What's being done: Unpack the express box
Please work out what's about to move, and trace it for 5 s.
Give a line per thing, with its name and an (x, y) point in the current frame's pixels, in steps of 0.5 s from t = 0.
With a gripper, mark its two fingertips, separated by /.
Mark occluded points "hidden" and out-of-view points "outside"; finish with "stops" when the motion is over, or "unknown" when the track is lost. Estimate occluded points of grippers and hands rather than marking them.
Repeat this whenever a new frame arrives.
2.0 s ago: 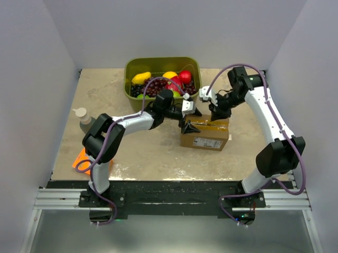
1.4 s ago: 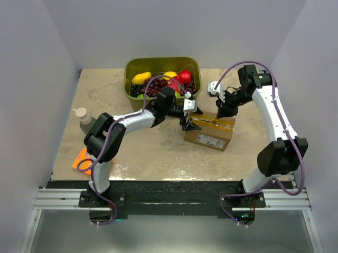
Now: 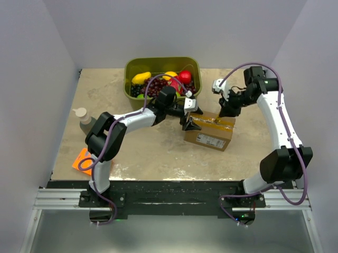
cardboard box with yellow tape: (210, 131) (210, 131) (210, 131) (211, 131) (213, 130) (214, 130) (215, 130) (216, 129) (217, 128) (218, 128) (212, 126)
yellow utility knife: (220, 116) (220, 118) (222, 119) (226, 119) (228, 119) (231, 120) (234, 121) (237, 123) (239, 124) (239, 125) (230, 122)
robot's left gripper: (202, 114)/(201, 129) (202, 114)/(201, 129) (202, 114)/(201, 129) (203, 114)/(202, 127) (204, 114)/(203, 127) (205, 113)/(204, 126) (206, 113)/(205, 125) (207, 113)/(206, 125) (209, 112)/(208, 123) (208, 112)/(208, 123) (201, 111)/(202, 122)
robot's right gripper: (220, 115)/(220, 113) (219, 118)/(220, 116) (222, 119)/(222, 117) (226, 117)/(227, 116) (228, 119)/(228, 117) (231, 121)/(231, 119) (237, 119)/(238, 117) (238, 123)/(239, 122) (241, 122)/(242, 120) (241, 125)/(242, 123) (233, 123)/(234, 122)

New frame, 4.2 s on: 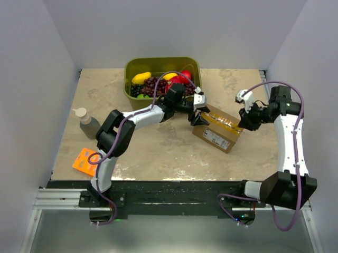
cardboard box with yellow tape: (218, 128) (218, 128) (204, 124) (190, 123) (182, 126) (176, 131) (171, 135) (172, 135) (173, 135) stops
yellow utility knife: (239, 125) (239, 125) (218, 119) (203, 119) (197, 120) (193, 120) (191, 119) (195, 120) (198, 122) (200, 122) (217, 120)
robot's left gripper: (208, 112)/(208, 123) (208, 112)/(208, 123) (186, 107)/(188, 118) (172, 109)/(175, 122) (180, 92)/(182, 109) (174, 111)/(176, 124) (176, 119)/(177, 128) stops
robot's right gripper: (240, 126)/(241, 124) (240, 125)/(241, 123) (218, 118)/(219, 116) (201, 118)/(201, 117) (188, 118)/(188, 116) (185, 120)/(184, 119) (190, 119)/(190, 117) (197, 120)/(197, 118) (199, 120)/(199, 118) (200, 120)/(201, 118) (223, 121)/(224, 119)

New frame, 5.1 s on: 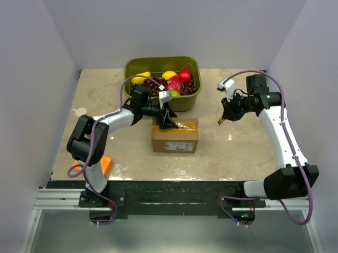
cardboard box with yellow tape: (175, 135) (175, 135) (174, 135) (166, 132) (163, 133) stops
yellow utility knife: (223, 119) (220, 110) (210, 112) (208, 102) (201, 109) (199, 111) (201, 113) (200, 116) stops
robot's left gripper: (177, 117)/(178, 126) (177, 105)/(179, 117) (173, 116)/(176, 126) (159, 118)/(164, 123) (157, 120)/(162, 124) stops
robot's right gripper: (223, 117)/(224, 115) (221, 108)/(223, 108) (211, 113)/(213, 113) (209, 99)/(210, 99) (200, 113)/(201, 114) (200, 111)/(200, 112) (202, 112)/(203, 114) (201, 115)/(202, 116) (200, 115)/(201, 117) (200, 115)/(200, 116) (199, 118)/(199, 119)

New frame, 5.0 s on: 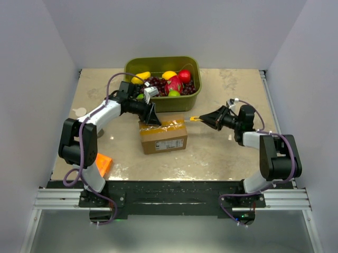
yellow utility knife: (199, 118) (199, 121) (201, 125) (208, 119) (202, 115) (199, 117) stops
robot's right gripper: (199, 118)/(199, 119) (200, 120)/(200, 122) (201, 124)/(201, 125) (210, 118)/(210, 119) (202, 114)/(203, 115) (200, 116)/(200, 117) stops

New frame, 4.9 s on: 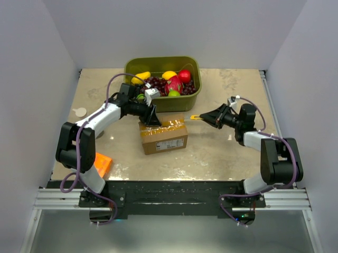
yellow utility knife: (199, 117) (200, 120) (200, 118) (201, 116) (201, 114) (200, 115) (201, 124) (204, 133) (213, 121) (202, 131) (193, 138)
robot's left gripper: (158, 121)/(161, 124) (159, 120)/(161, 124) (158, 120)/(161, 123) (158, 119)/(161, 123) (159, 120)/(161, 123) (159, 120)/(162, 124) (160, 121)/(163, 125) (159, 120)/(162, 123) (159, 119)/(163, 125) (133, 106)/(138, 111) (134, 117)/(139, 121)
robot's right gripper: (200, 116)/(200, 117) (200, 119)/(200, 120) (201, 121)/(201, 123) (210, 122)/(210, 123) (202, 113)/(203, 114) (199, 115)/(200, 116) (201, 120)/(202, 121) (204, 133)/(205, 134) (215, 114)/(216, 115) (196, 138)/(196, 136) (193, 138)/(194, 136)

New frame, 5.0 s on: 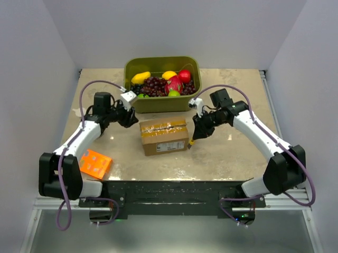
cardboard box with yellow tape: (164, 135) (168, 129) (168, 129) (172, 131) (170, 137) (167, 139) (165, 136) (162, 131) stops
yellow utility knife: (193, 139) (189, 120) (196, 117) (189, 113) (179, 110) (196, 126) (198, 130) (185, 114) (198, 104) (204, 101) (202, 102)
robot's left gripper: (133, 116)/(138, 120) (149, 135)/(151, 144) (144, 124)/(145, 130) (152, 128)/(153, 130) (163, 148)/(162, 152) (142, 115)/(146, 124) (133, 118)/(140, 123) (134, 130)/(140, 134) (136, 115)/(142, 125) (152, 104)/(156, 112) (157, 115)/(161, 122)
robot's right gripper: (193, 138)/(194, 136) (188, 119)/(189, 118) (194, 117)/(196, 116) (192, 110)/(193, 108) (164, 114)/(165, 112) (203, 114)/(205, 113) (200, 139)/(201, 137) (184, 113)/(185, 111) (202, 99)/(204, 99) (203, 104)/(204, 105) (202, 104)/(203, 105)

